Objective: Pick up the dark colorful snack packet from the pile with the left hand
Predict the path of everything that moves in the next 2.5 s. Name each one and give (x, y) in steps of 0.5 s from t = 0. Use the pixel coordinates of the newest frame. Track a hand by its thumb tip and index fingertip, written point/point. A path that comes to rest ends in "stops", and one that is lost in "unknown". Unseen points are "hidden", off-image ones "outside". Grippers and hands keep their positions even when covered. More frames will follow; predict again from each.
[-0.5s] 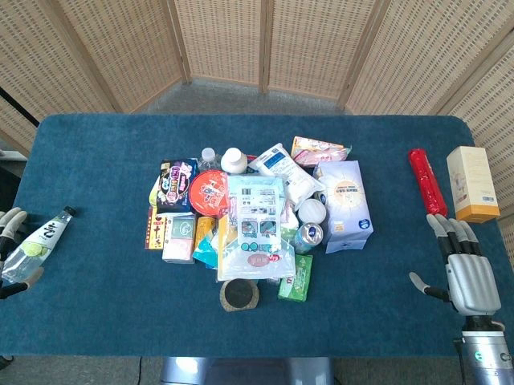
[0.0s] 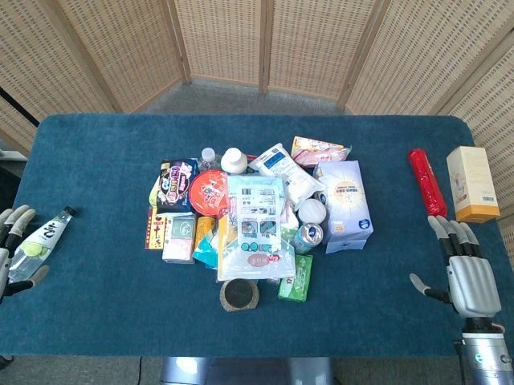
dark colorful snack packet: (176, 185) (176, 185) (176, 185) (176, 185) (169, 176) (133, 162)
left robot hand: (47, 267)/(34, 211) (97, 239)/(95, 184) (146, 227)/(150, 176) (176, 214)/(181, 168) (175, 198)/(177, 163) (133, 192)/(129, 148)
right robot hand: (411, 275)/(430, 217) (416, 274)/(436, 217) (425, 275)/(450, 218) (430, 276)/(458, 219) (438, 278)/(471, 220) (428, 277)/(455, 220)

